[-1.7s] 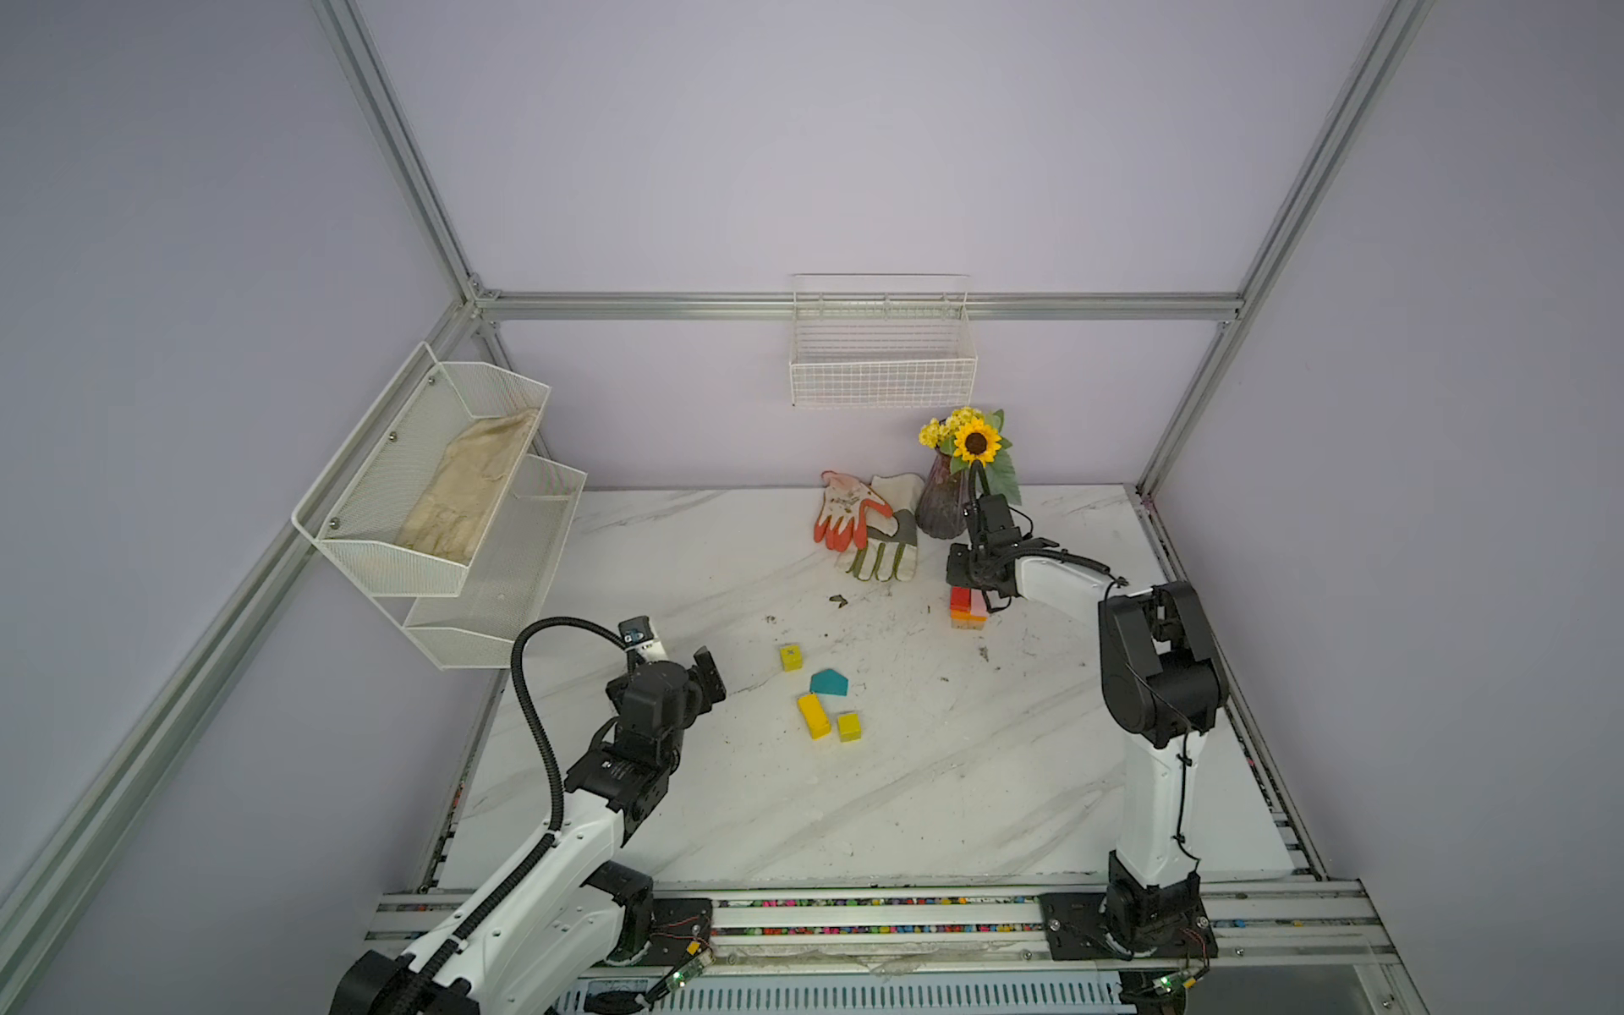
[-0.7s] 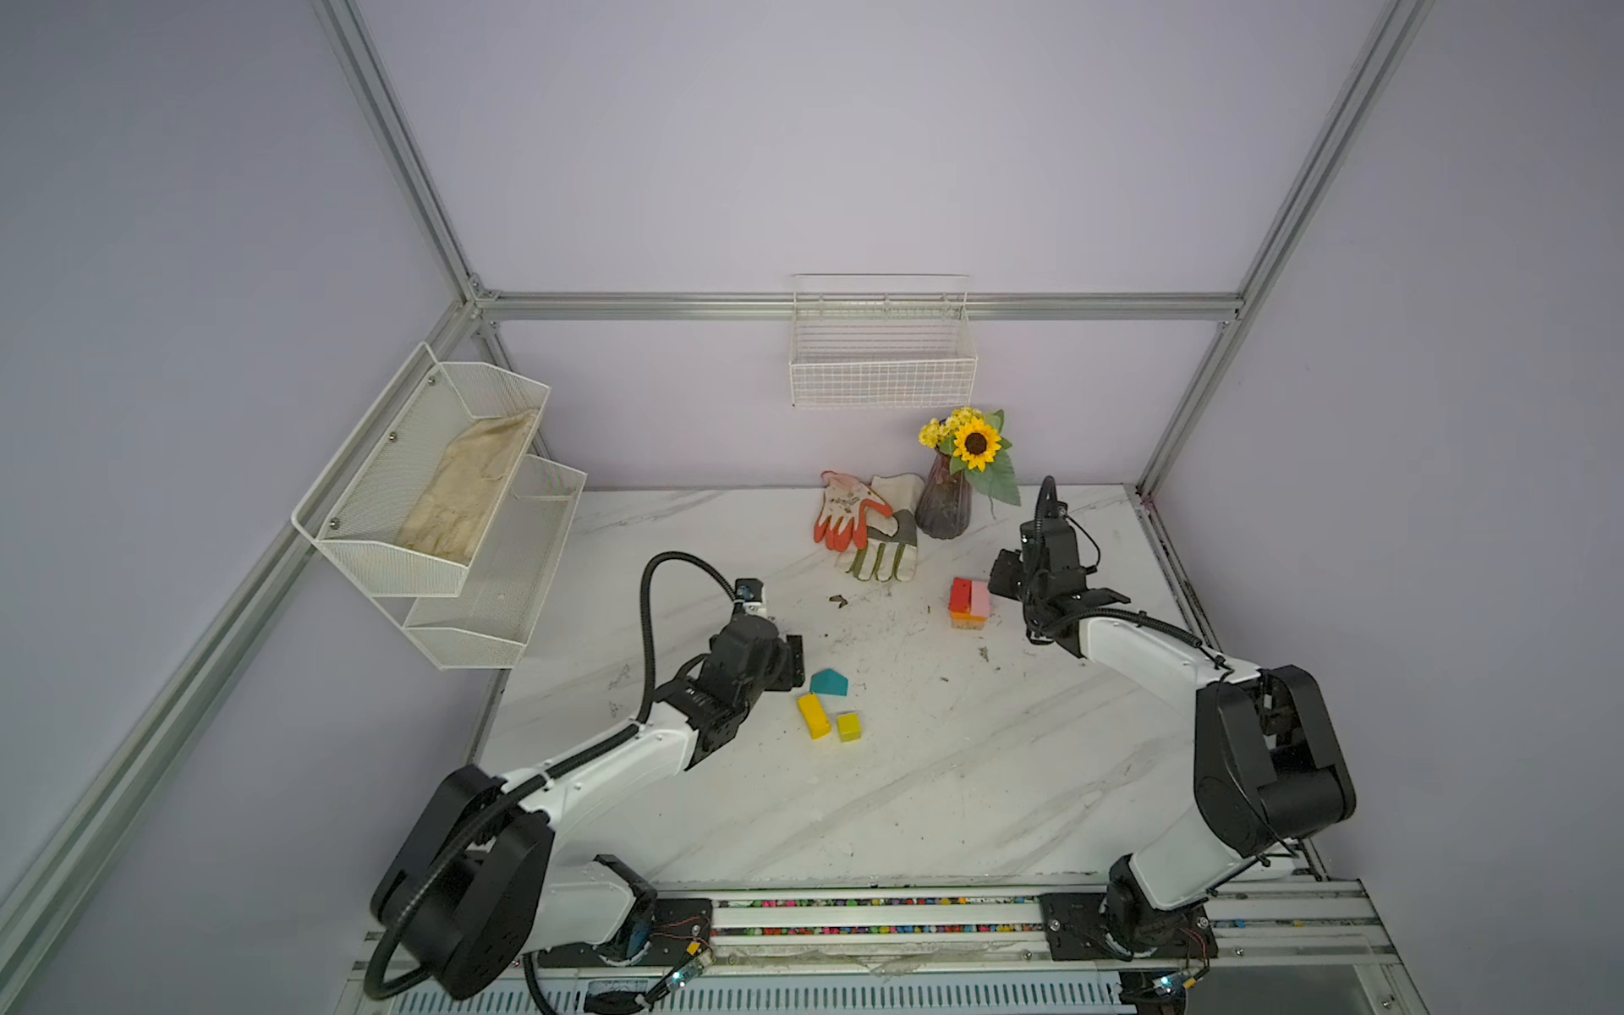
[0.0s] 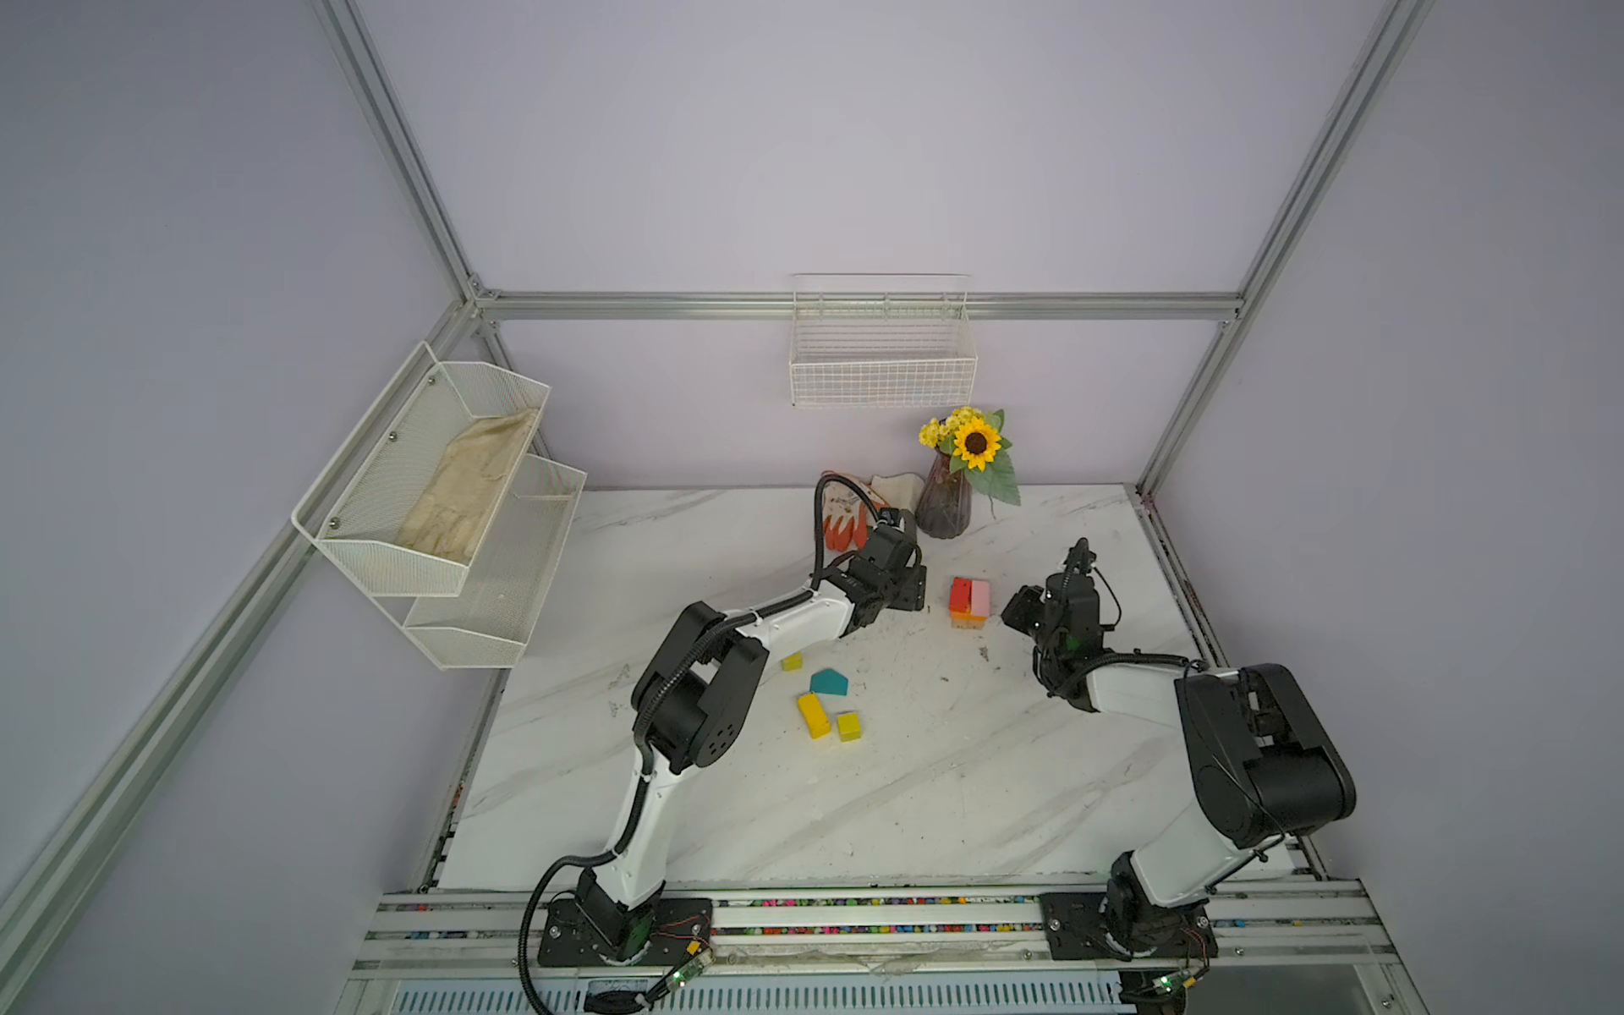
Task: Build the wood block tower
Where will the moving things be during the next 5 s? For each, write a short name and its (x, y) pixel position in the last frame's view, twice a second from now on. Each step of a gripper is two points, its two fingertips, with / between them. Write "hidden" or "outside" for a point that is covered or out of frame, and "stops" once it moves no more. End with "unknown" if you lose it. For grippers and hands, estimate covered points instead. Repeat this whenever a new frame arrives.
robot's left gripper: (877, 575)/(920, 580) (897, 585)/(938, 592) (907, 593)/(947, 601) (911, 594)/(951, 602) (909, 586)/(951, 594) (909, 578)/(951, 586) (908, 582)/(949, 590) (913, 585)/(954, 593) (909, 583)/(950, 590) (909, 583)/(950, 590) (880, 576)/(925, 584)
robot's right gripper: (1022, 590)/(1024, 591) (1013, 591)/(1014, 592) (1011, 598)/(1013, 599) (1012, 602)/(1013, 602) (1003, 604)/(1004, 604) (998, 599)/(999, 599) (995, 600)/(996, 600) (994, 600)/(996, 601) (993, 600)/(994, 601) (990, 601)/(991, 601) (1004, 586)/(1020, 593)

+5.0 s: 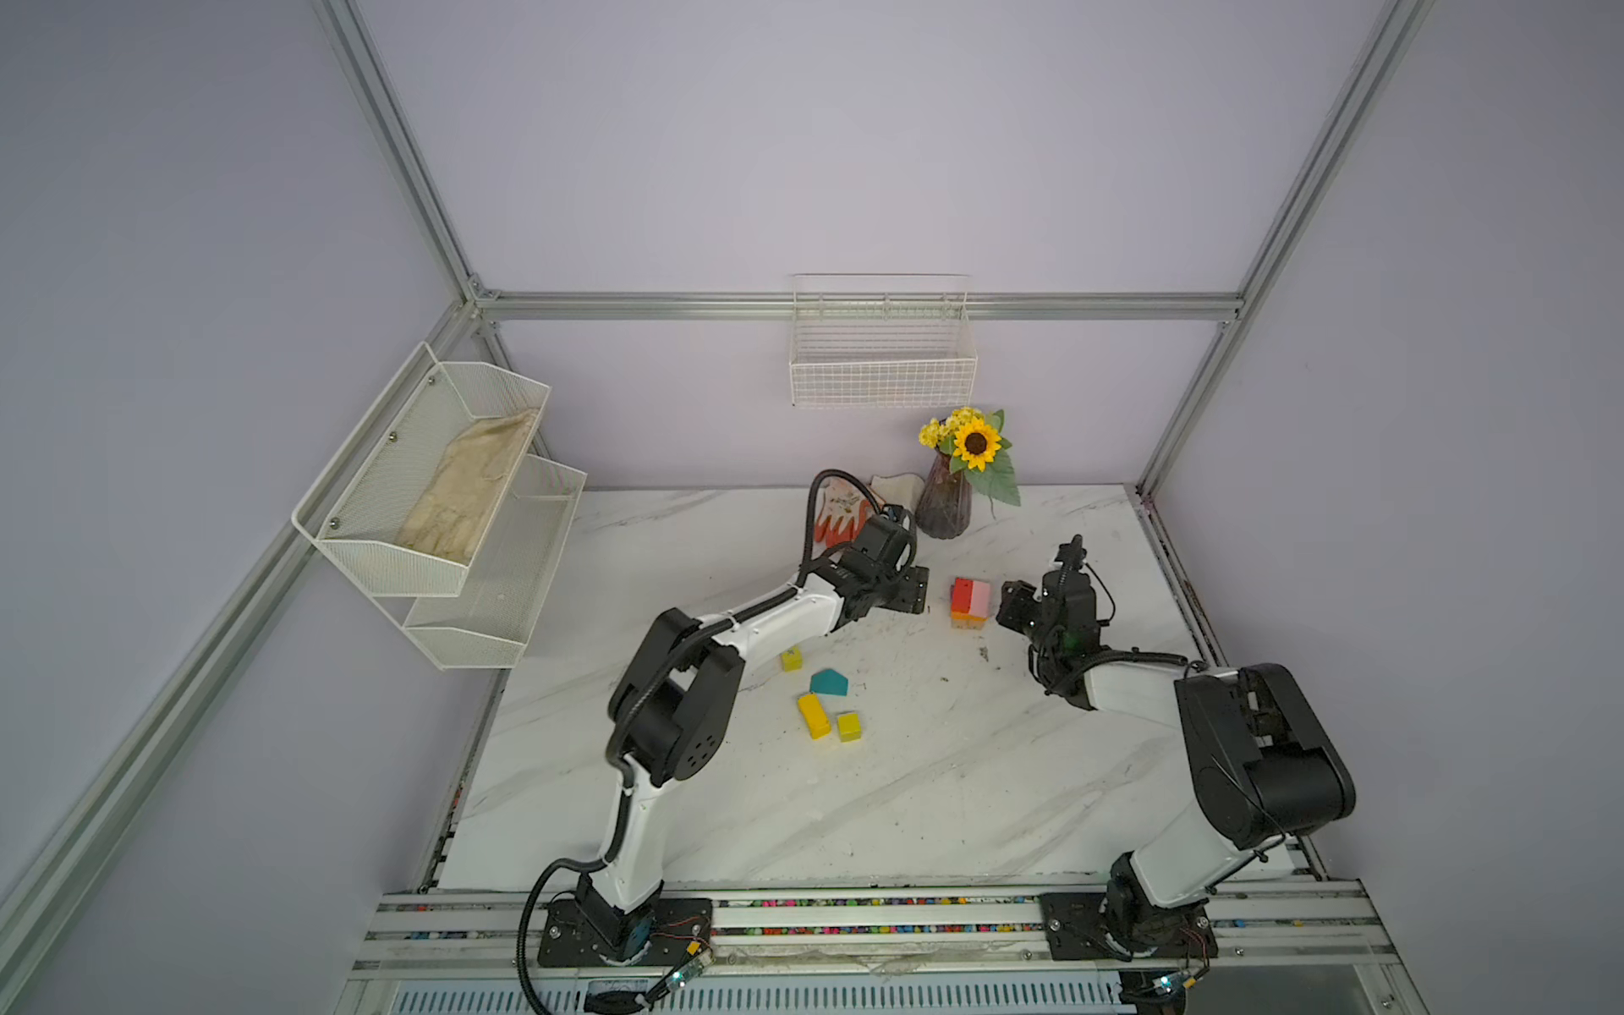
yellow cube: (850, 726) (850, 726) (850, 726) hidden hidden (883, 675) hidden hidden hidden hidden hidden
robot's left gripper: (880, 576)/(925, 584) (670, 614)/(729, 603) (628, 670)/(690, 646) (630, 664)/(692, 640) (634, 663)/(697, 641) (642, 662)/(704, 643) (646, 659)/(708, 641) stops
robot's right gripper: (1004, 586)/(1020, 593) (944, 582)/(974, 587) (850, 702)/(890, 694) (835, 724)/(874, 715) (839, 726)/(865, 720) (852, 710)/(872, 707) (958, 610)/(979, 615) (979, 592)/(998, 597) stops

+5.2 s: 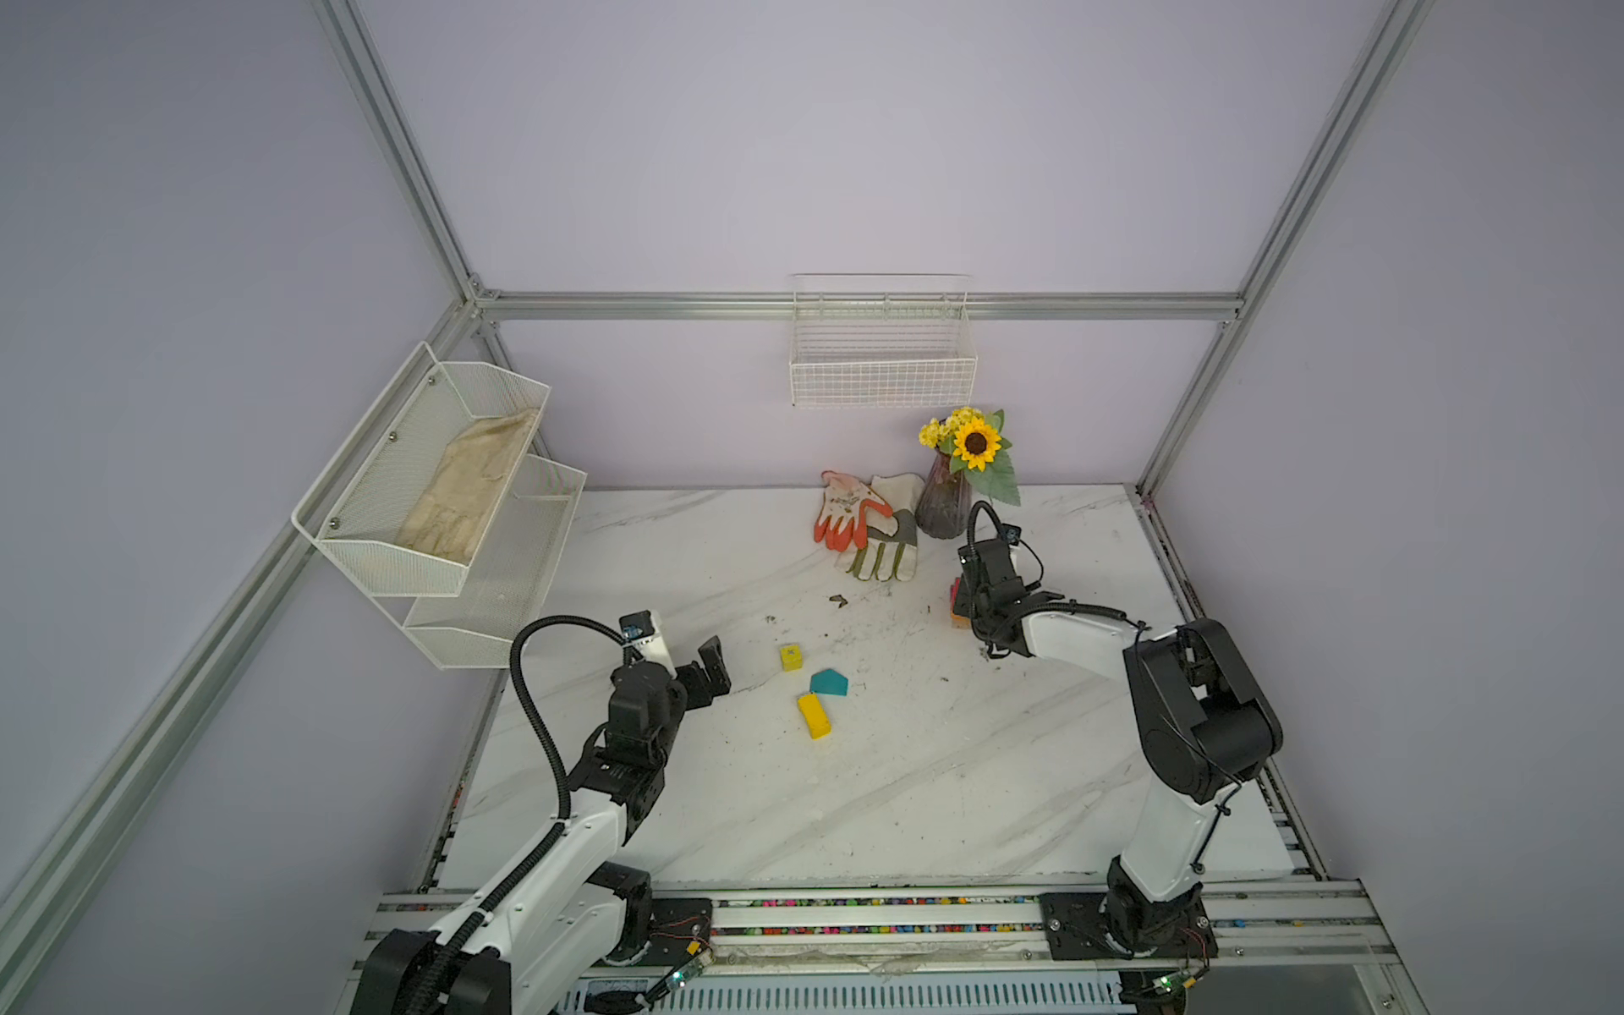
robot's left gripper: (655, 655)/(717, 641) (655, 655)/(717, 641) (656, 654)/(717, 641) (656, 654)/(717, 641) (656, 654)/(717, 641) (656, 654)/(718, 641) (674, 652)/(735, 646) (735, 689)/(791, 697) (765, 662)/(812, 668) (774, 657)/(807, 661) (776, 643)/(806, 646)
robot's right gripper: (976, 587)/(994, 591) (974, 587)/(992, 592) (972, 587)/(993, 592) (969, 586)/(995, 592) (968, 586)/(992, 592) (968, 586)/(992, 592) (972, 547)/(1010, 557) (1011, 582)/(1050, 594) stops

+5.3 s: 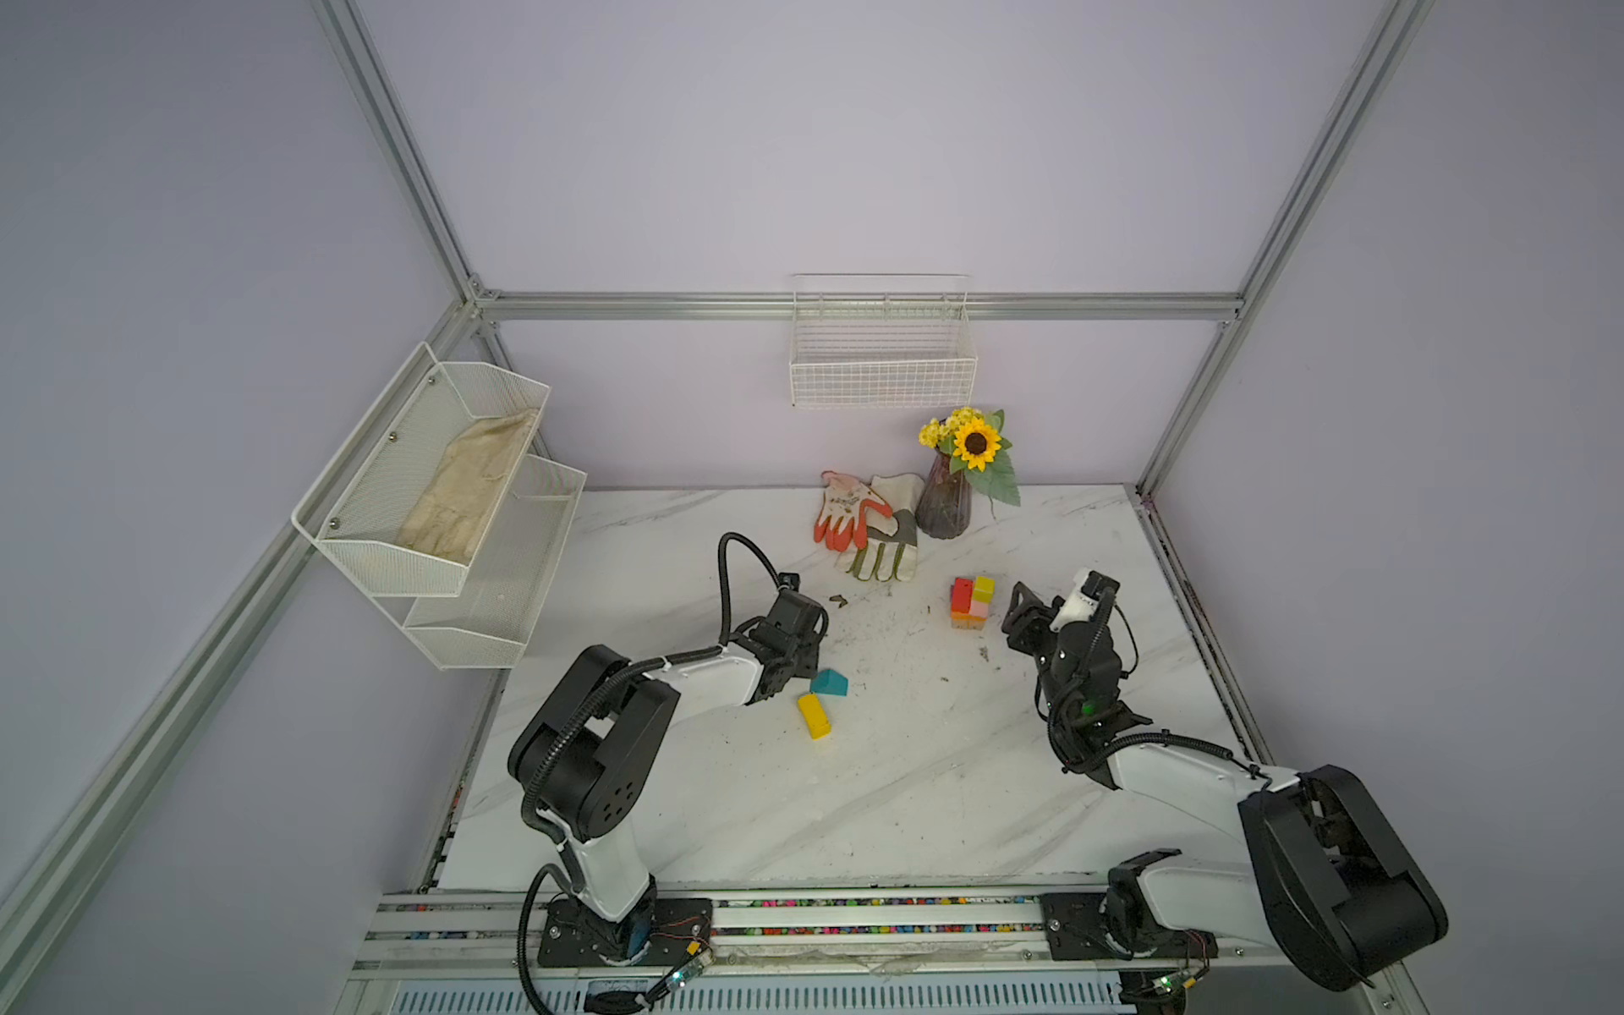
yellow cube: hidden hidden hidden hidden (929, 546) (947, 562) (958, 572) stops
robot's left gripper: (778, 644)/(806, 646) (775, 651)/(802, 653) (784, 650)/(802, 652) (804, 626)/(821, 629) (921, 527)/(930, 542) (953, 560)/(955, 576) (962, 562)/(962, 578) (975, 573)/(975, 590) (977, 572)/(977, 588) (977, 568)/(977, 584) (981, 558)/(981, 583)
robot's right gripper: (1018, 586)/(1054, 599) (1019, 585)/(1055, 598) (1021, 583)/(1057, 596) (1018, 571)/(1052, 583) (1031, 542)/(1064, 553) stops

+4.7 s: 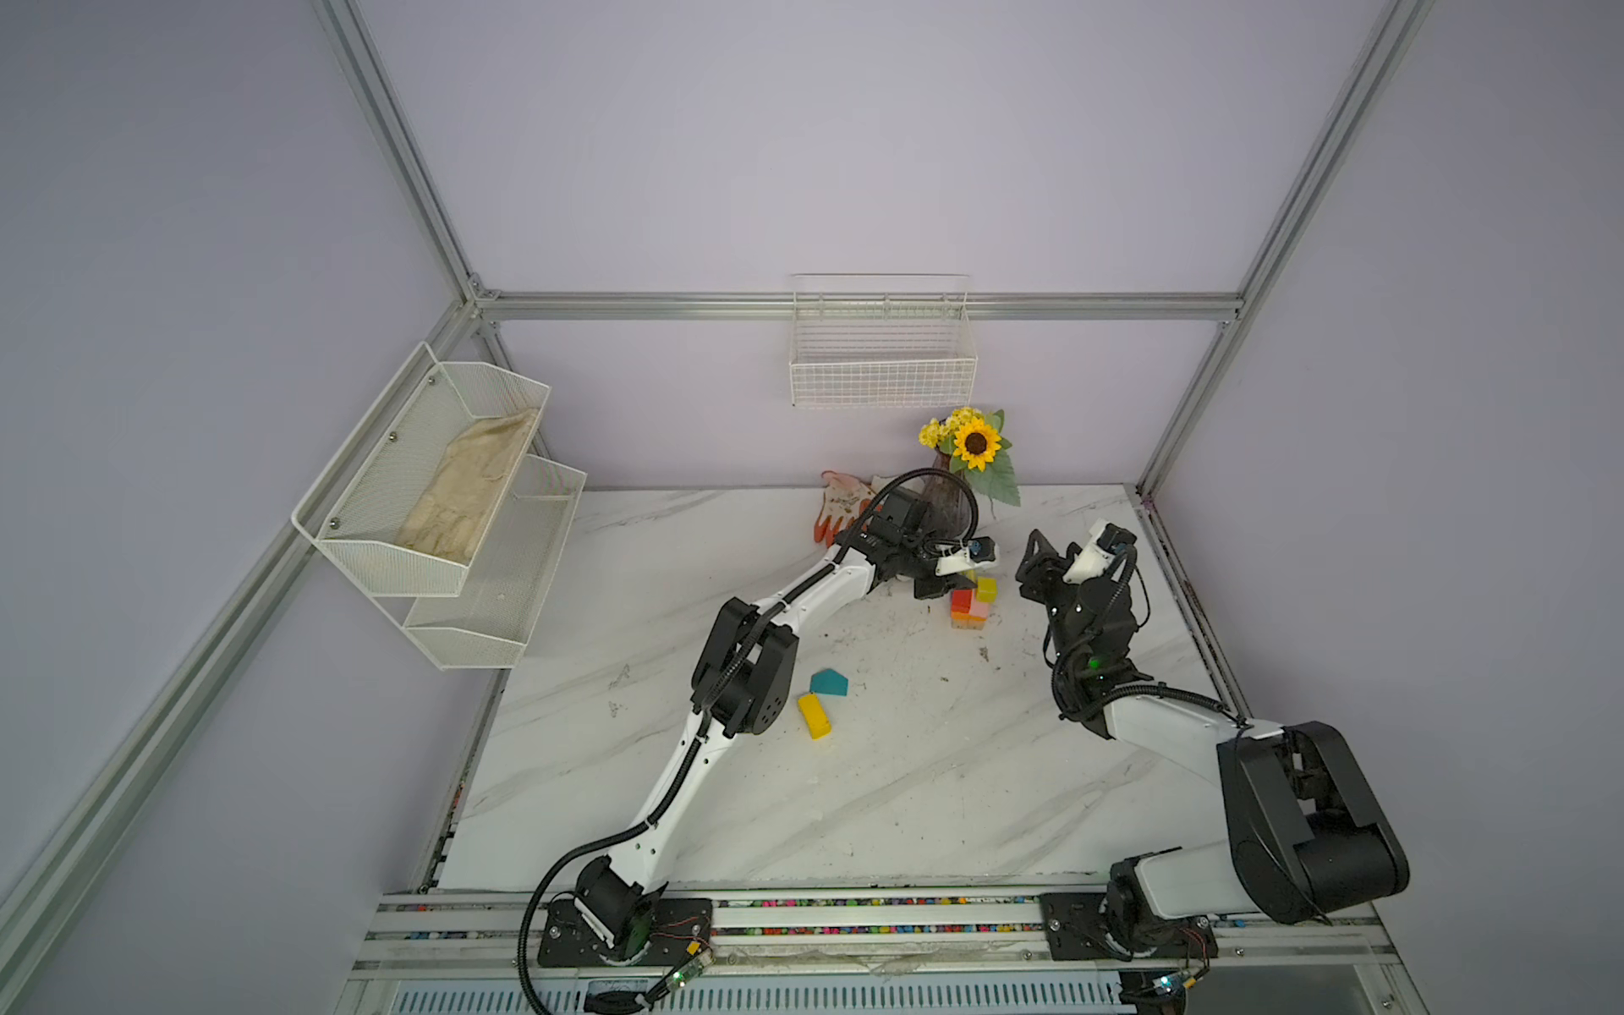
robot's left gripper: (978, 565)/(978, 585) (982, 554)/(983, 582) (960, 496)/(993, 546) (875, 489)/(928, 507) (853, 566)/(895, 572) (892, 556)/(929, 562) (915, 568)/(951, 573) stops
robot's right gripper: (1034, 533)/(1070, 545) (1038, 533)/(1072, 546) (1057, 547)/(1083, 563) (1054, 562)/(1078, 579) (1049, 579)/(1072, 600) (1030, 578)/(1051, 596) (1012, 582)/(1030, 595) (1007, 582)/(1025, 595) (999, 585)/(1018, 598) stops

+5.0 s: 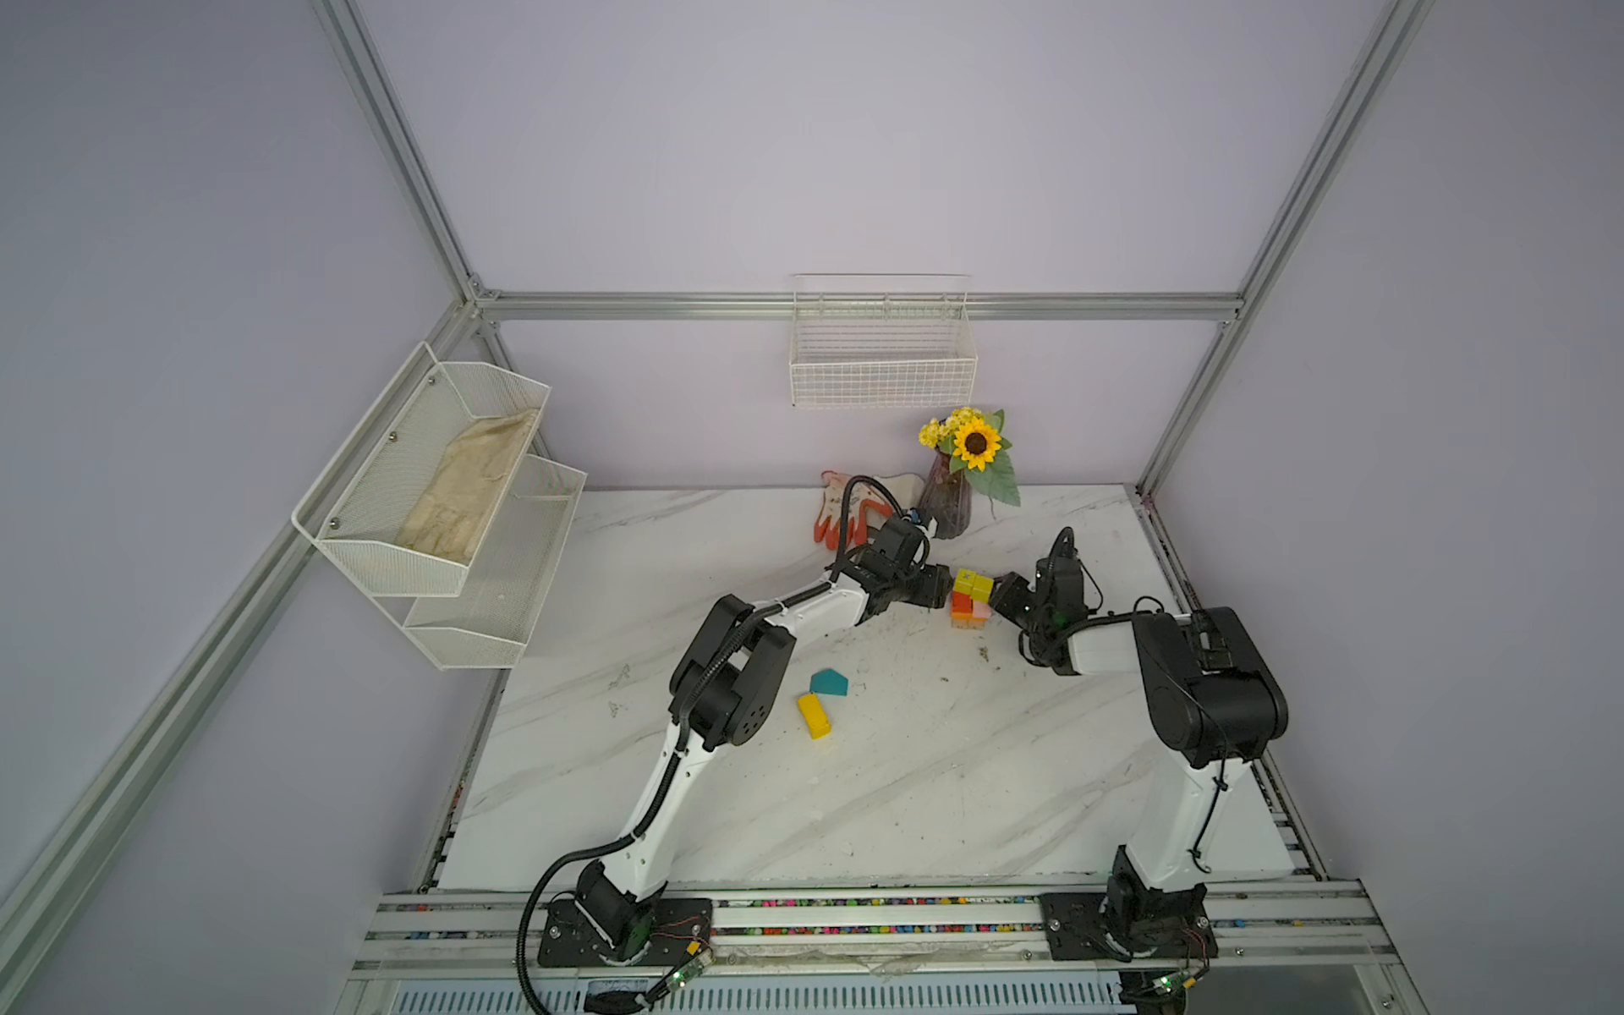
robot's left gripper: (920, 576)/(953, 583) (917, 579)/(950, 585) (920, 580)/(953, 586) (922, 582)/(953, 588) (911, 590)/(942, 596) (684, 559)/(745, 555) (669, 627)/(724, 619) (684, 612)/(735, 604) stops
robot's right gripper: (991, 582)/(1010, 594) (998, 586)/(1017, 598) (994, 591)/(1011, 602) (991, 590)/(1006, 601) (998, 587)/(1014, 598) (1065, 524)/(1097, 547) (927, 543)/(981, 546) (834, 634)/(890, 620) (820, 684)/(873, 670) (793, 732)/(839, 712) (792, 728)/(822, 714)

